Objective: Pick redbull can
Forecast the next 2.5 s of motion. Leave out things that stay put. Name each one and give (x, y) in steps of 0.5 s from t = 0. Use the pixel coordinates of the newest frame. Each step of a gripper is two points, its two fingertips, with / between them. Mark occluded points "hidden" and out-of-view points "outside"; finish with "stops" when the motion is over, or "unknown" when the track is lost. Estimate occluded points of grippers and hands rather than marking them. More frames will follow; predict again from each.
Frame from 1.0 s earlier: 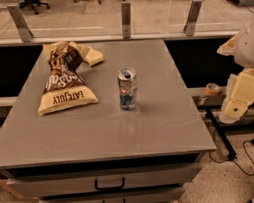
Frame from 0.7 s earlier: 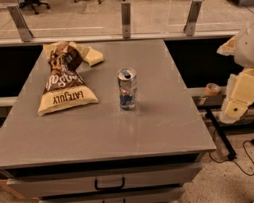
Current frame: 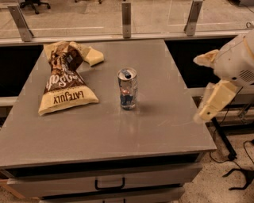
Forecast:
Red Bull can: (127, 88) (127, 88) (127, 88) (127, 88) (125, 87) (138, 72)
robot gripper: (194, 60)/(197, 120) (160, 54)/(160, 108) (131, 54)/(132, 103) (114, 68)/(114, 102) (108, 75)/(108, 95) (122, 58)/(121, 75)

